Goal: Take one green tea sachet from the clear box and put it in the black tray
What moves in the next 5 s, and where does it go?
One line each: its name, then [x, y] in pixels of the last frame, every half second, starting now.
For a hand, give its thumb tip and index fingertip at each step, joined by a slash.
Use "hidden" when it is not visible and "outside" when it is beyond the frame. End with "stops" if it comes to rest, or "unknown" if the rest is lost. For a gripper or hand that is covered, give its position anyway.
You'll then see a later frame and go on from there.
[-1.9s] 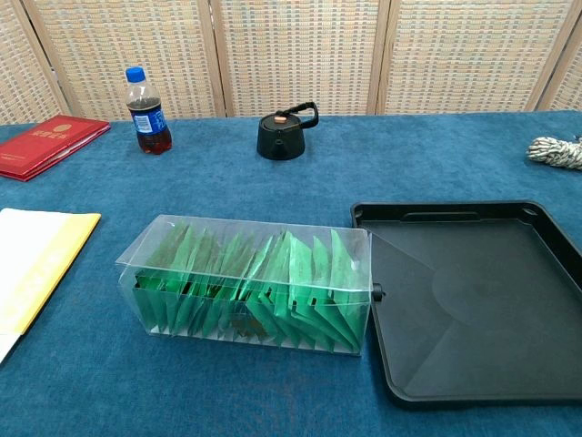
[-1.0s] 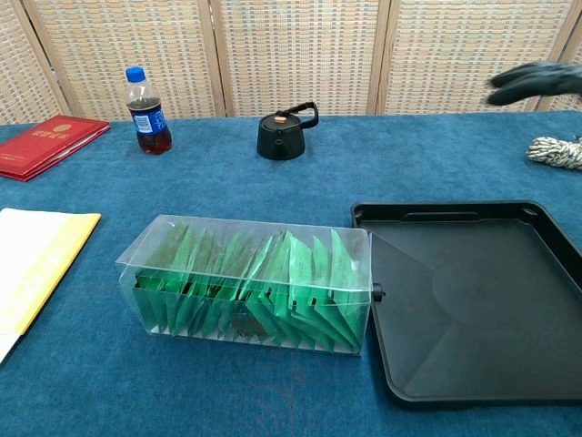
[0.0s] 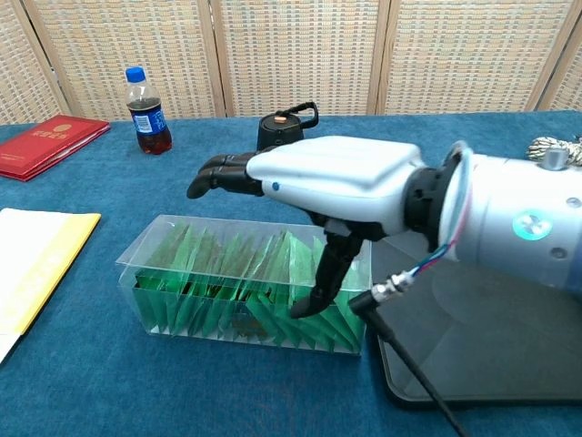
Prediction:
clear plastic box with hinged lid: [248, 283] [248, 283] [249, 276] [241, 265] [236, 251] [235, 237] [237, 229] [237, 238] [240, 240] [242, 251] [242, 252]
green tea sachet: [346, 284] [346, 284] [346, 270] [338, 257] [333, 251] [332, 249] [330, 248] [334, 256] stops
five-fingered robot hand: [292, 313]/[190, 195] [294, 304]/[204, 200] [305, 272]/[229, 192] [291, 229]/[225, 163] [269, 191]/[215, 137] [244, 167]/[199, 122] [234, 147]/[203, 117] [242, 157]/[245, 178] [246, 167]/[200, 116] [268, 168]/[197, 79] [325, 204]/[280, 172]

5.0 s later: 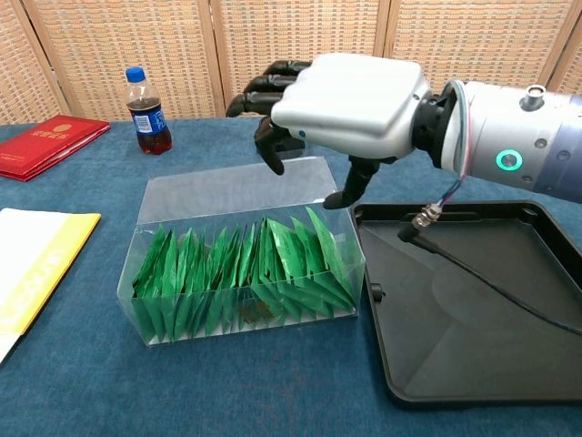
green tea sachet: [332, 255] [332, 255] [332, 255] [330, 255] [329, 256] [330, 258] [332, 259] [331, 258] [330, 251] [332, 233] [341, 200]
five-fingered robot hand: [325, 204]/[280, 172] [325, 218]/[285, 190] [319, 229]/[283, 205] [315, 227]/[293, 214] [315, 233]/[296, 224] [313, 232]/[305, 228] [316, 232]/[311, 229] [318, 230]/[314, 228] [322, 225]/[318, 223] [334, 206]/[329, 203] [359, 165]/[354, 161]

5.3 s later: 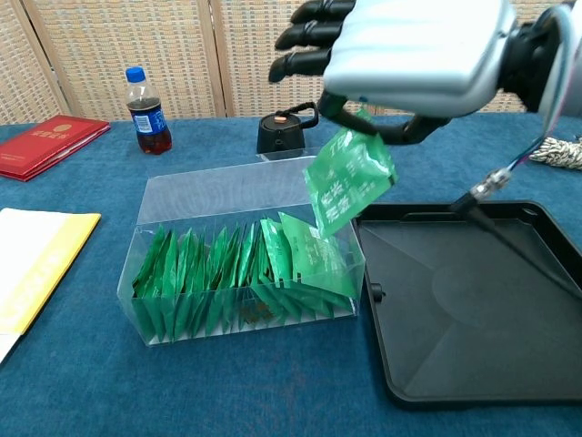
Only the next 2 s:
green tea sachet: [349, 176] [448, 166] [487, 228] [468, 282] [464, 292]
five-fingered robot hand: [380, 136]/[375, 131] [486, 127]/[481, 121] [533, 186]/[493, 160] [540, 194]/[440, 118] outside

